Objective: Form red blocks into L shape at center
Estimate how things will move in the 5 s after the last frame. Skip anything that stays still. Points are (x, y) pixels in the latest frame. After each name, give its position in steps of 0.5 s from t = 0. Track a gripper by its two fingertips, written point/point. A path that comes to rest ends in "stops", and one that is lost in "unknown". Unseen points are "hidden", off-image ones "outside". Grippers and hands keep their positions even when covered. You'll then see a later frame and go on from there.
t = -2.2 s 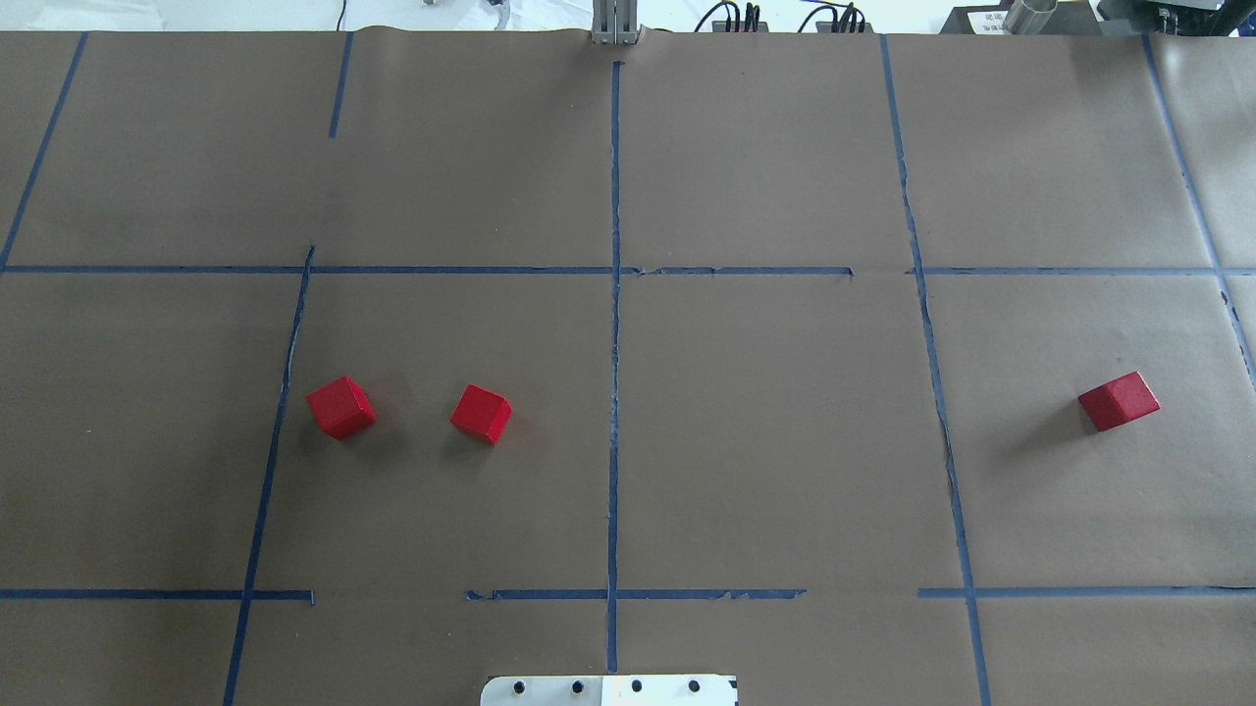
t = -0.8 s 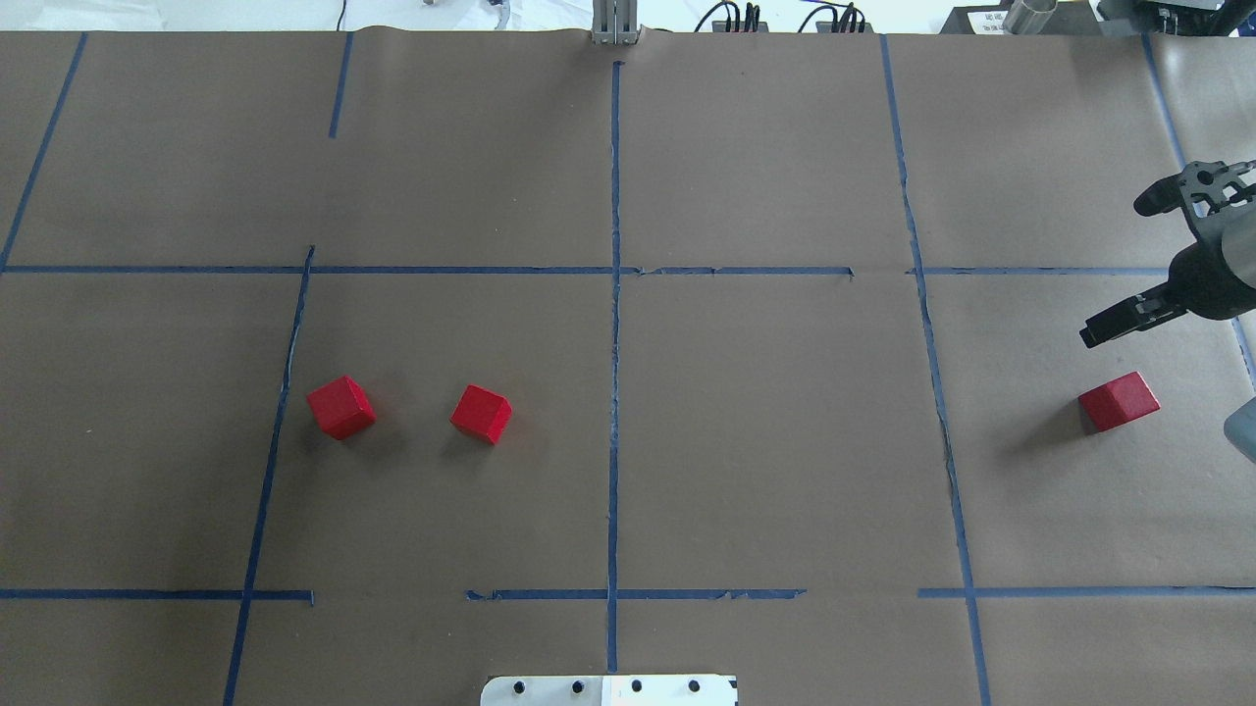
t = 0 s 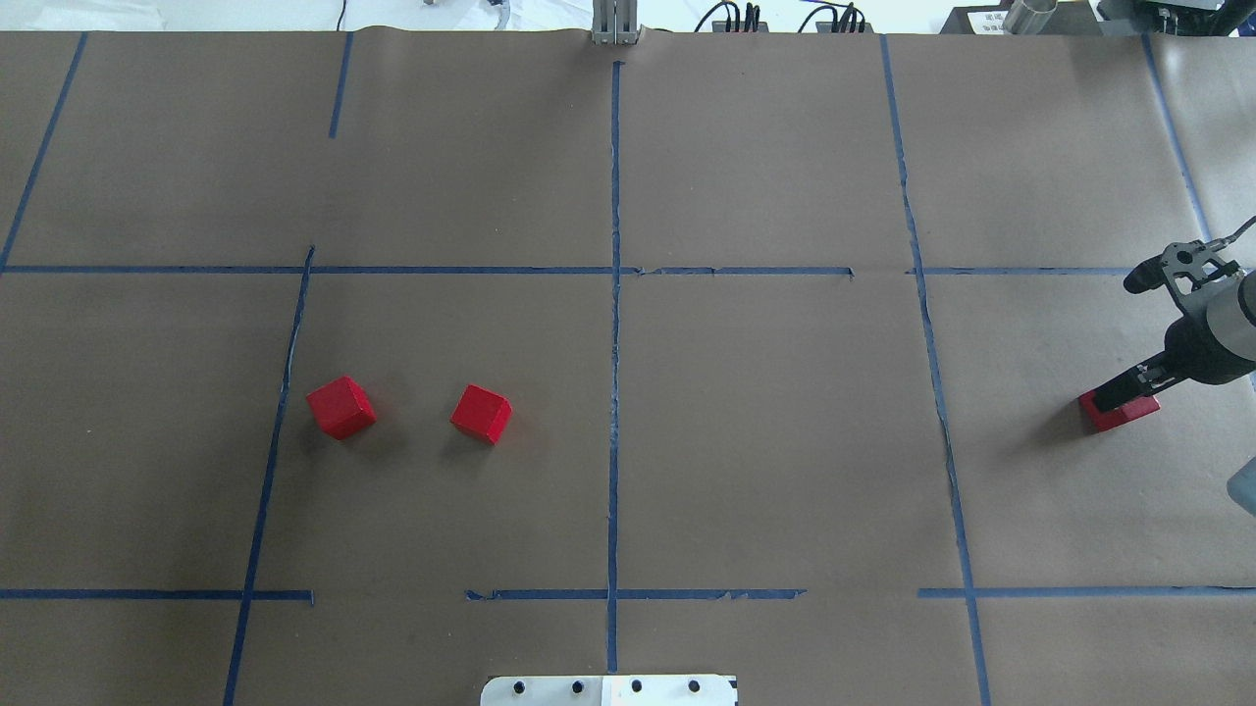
red cube: (1119, 402) (1115, 402) (1115, 402) (1100, 387) (1084, 372) (956, 362) (771, 355) (659, 378) (620, 396) (616, 408) (614, 409)
robot's right gripper: (1092, 404)/(1153, 378) (1103, 418)/(1162, 391) (1097, 422)/(1150, 397) (1094, 425)/(1136, 405) (1076, 407)/(1111, 391) (938, 355)/(981, 348) (753, 367)/(799, 365) (635, 391)/(680, 392) (597, 409)/(639, 409) (593, 421)/(635, 421) (588, 423)/(631, 422)

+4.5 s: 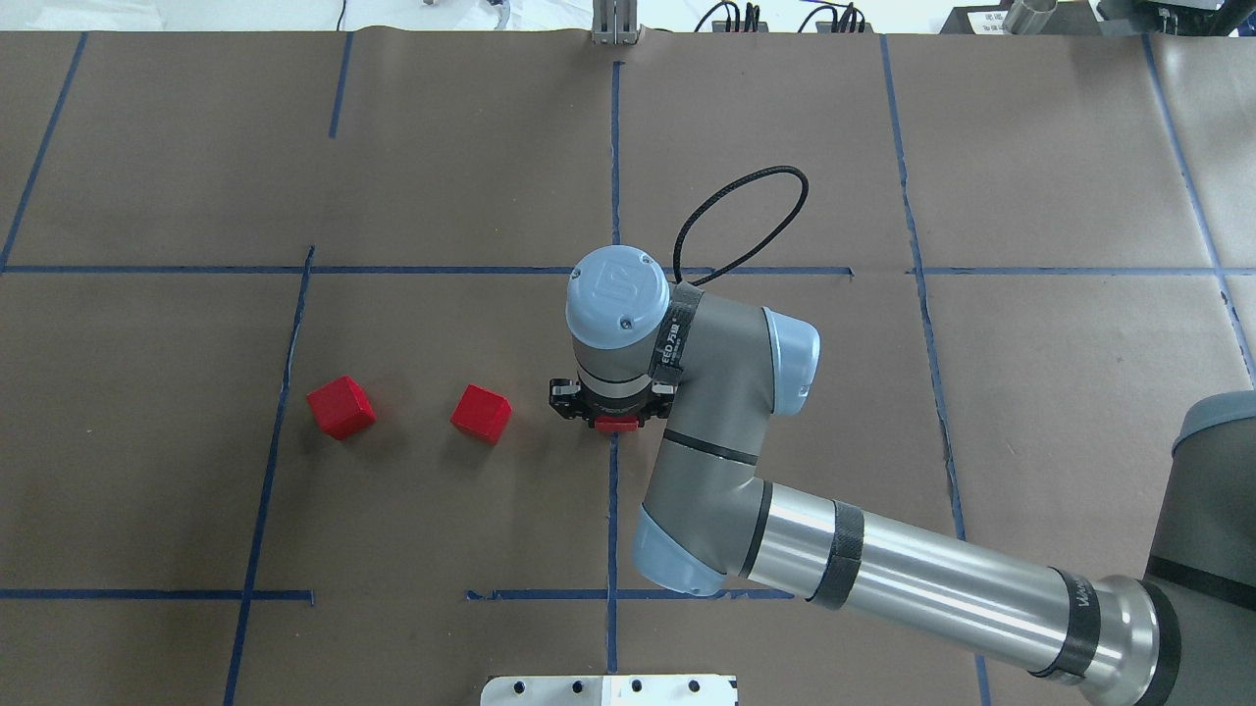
robot's left gripper: outside outside outside outside outside outside outside outside/(10, 221) (73, 218)/(134, 247) (262, 243)/(330, 263) (405, 346)/(478, 363)
robot's right gripper: (593, 421)/(635, 421) (588, 423)/(631, 422) (590, 426)/(633, 425) (590, 427)/(638, 425) (572, 393)/(647, 393) (627, 287)/(703, 291) (818, 208)/(889, 204) (1069, 233)/(1132, 213) outside outside outside

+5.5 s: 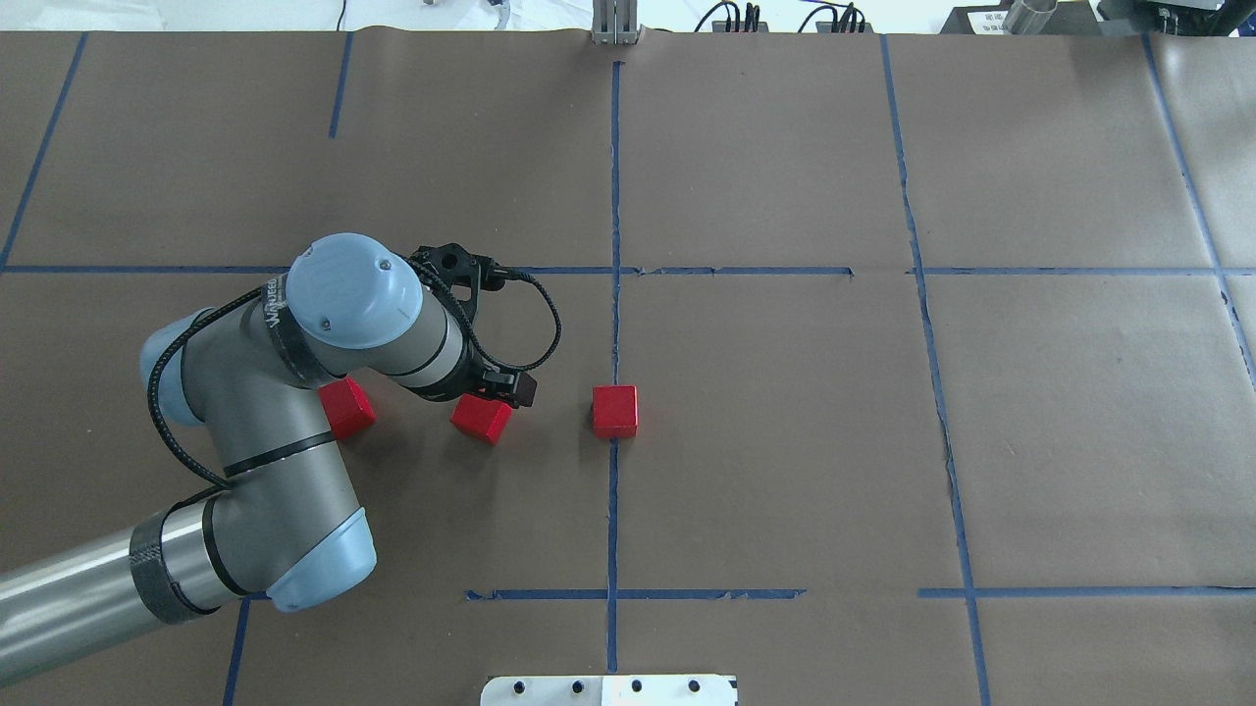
red cube: (481, 414) (481, 414) (481, 414) (482, 408) (487, 390) (520, 339) (570, 342) (604, 346) (608, 355) (611, 362) (614, 365)
robot's left gripper: (443, 385)/(515, 400) (448, 390)/(519, 404) (449, 402)/(518, 417) (461, 408)/(515, 420) (472, 386)/(514, 393) (507, 339)/(550, 338) (563, 328)/(604, 326) (585, 350)/(627, 348) (590, 362)/(631, 362) stops

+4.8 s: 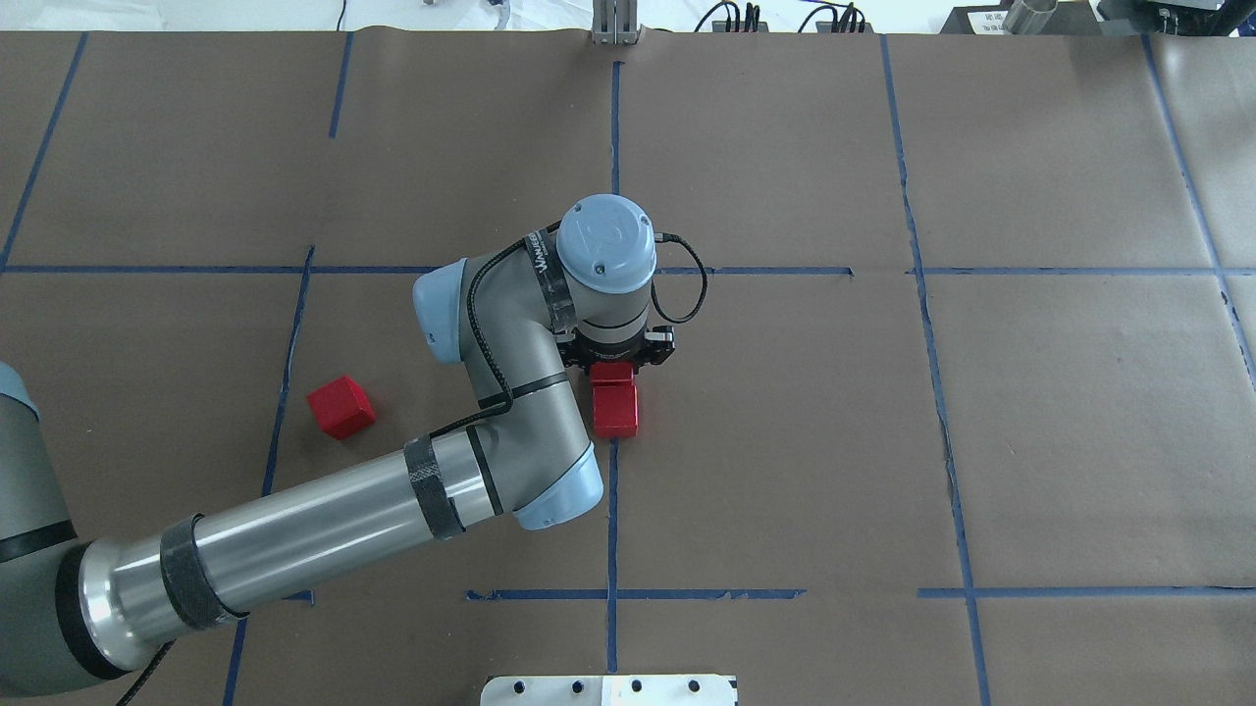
robot's left gripper: (592, 369)/(633, 369) (599, 372)/(640, 371) (600, 374)/(641, 373) (599, 374)/(640, 374) (598, 373)/(639, 372) (597, 372)/(638, 371) (596, 372)/(637, 371) (590, 370)/(641, 369) (584, 344)/(657, 341) (502, 306)/(576, 309) (363, 315)/(433, 337)

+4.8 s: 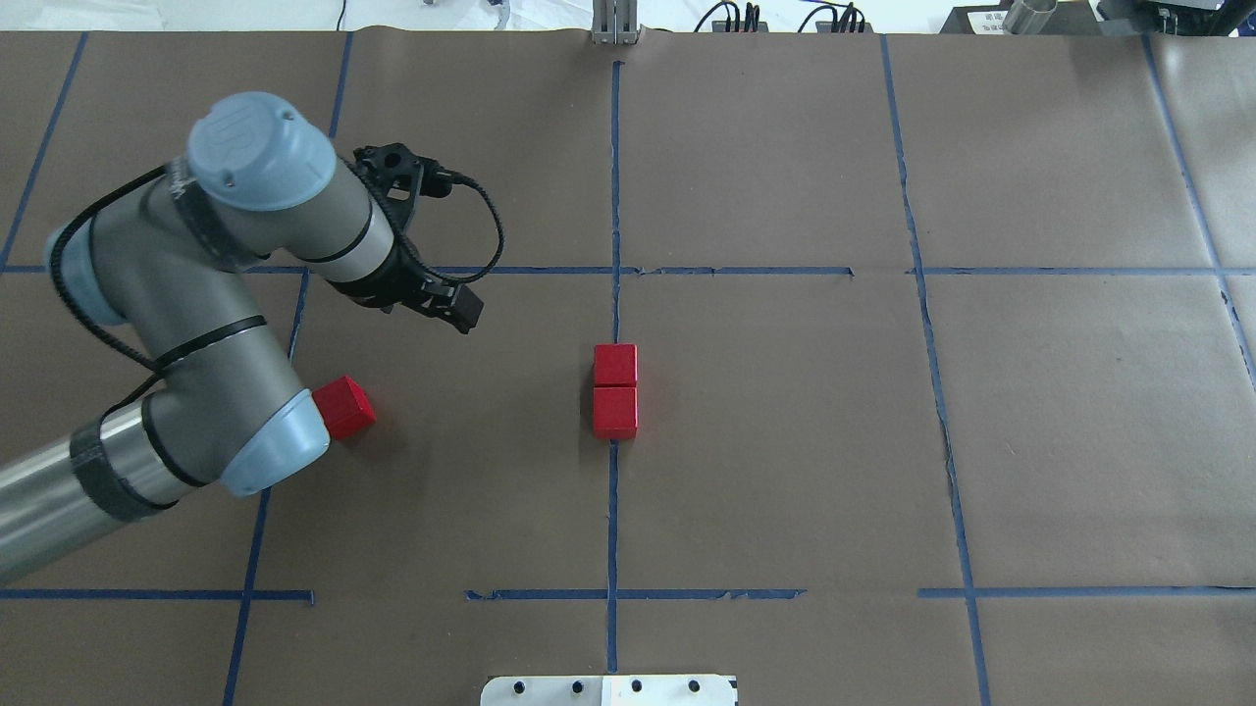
red cube: (342, 408) (342, 408) (342, 408) (342, 408) (342, 408) (342, 408) (342, 408) (341, 409) (349, 395) (392, 354) (460, 333)
robot's left gripper: (400, 308)/(471, 325) (313, 335)/(386, 353) (288, 368)/(366, 345) (298, 410)/(371, 374) (304, 430)/(376, 396) (303, 432)/(375, 399) (302, 430)/(369, 400) (307, 425)/(367, 397) (325, 410)/(366, 390) (373, 368)/(406, 337) (450, 351)/(466, 311)

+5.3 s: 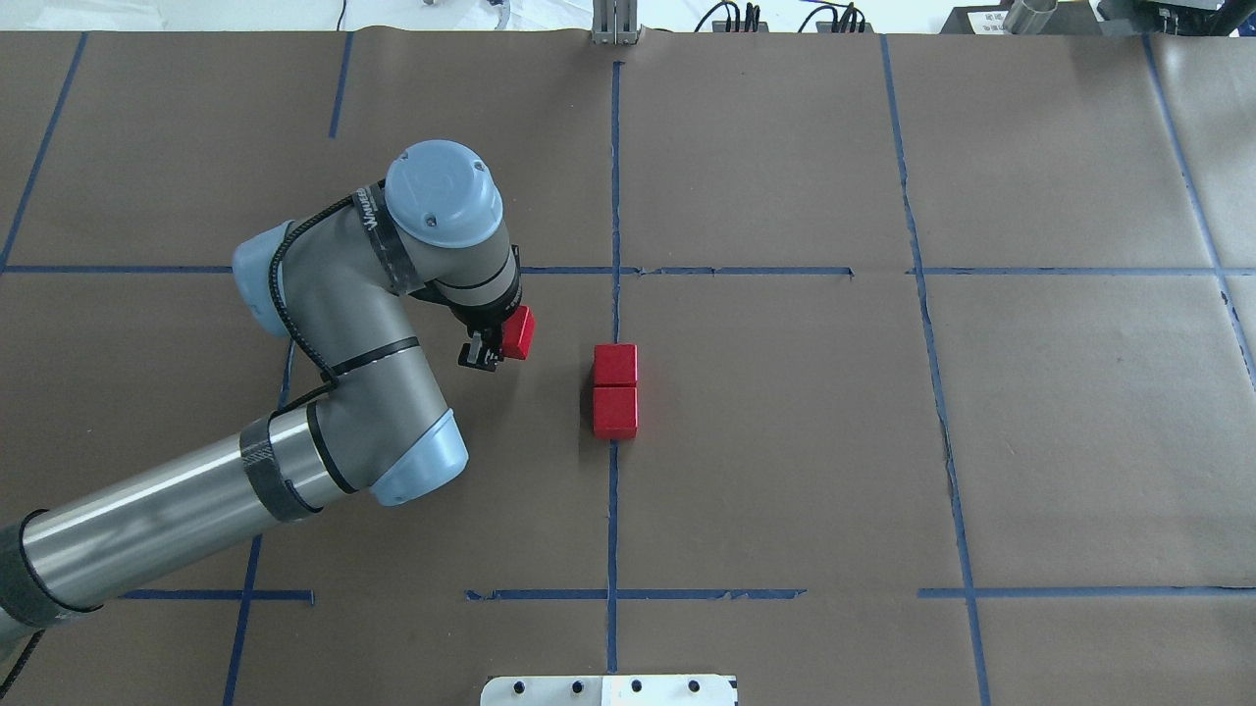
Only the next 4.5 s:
red cube: (506, 331) (529, 342) (552, 352) (567, 360) (567, 363) stops
robot's left gripper: (496, 357)/(507, 317) (533, 378)/(541, 338) (552, 380)/(559, 341) (557, 385)/(563, 346) (557, 388)/(561, 349) (560, 393)/(563, 353) stops

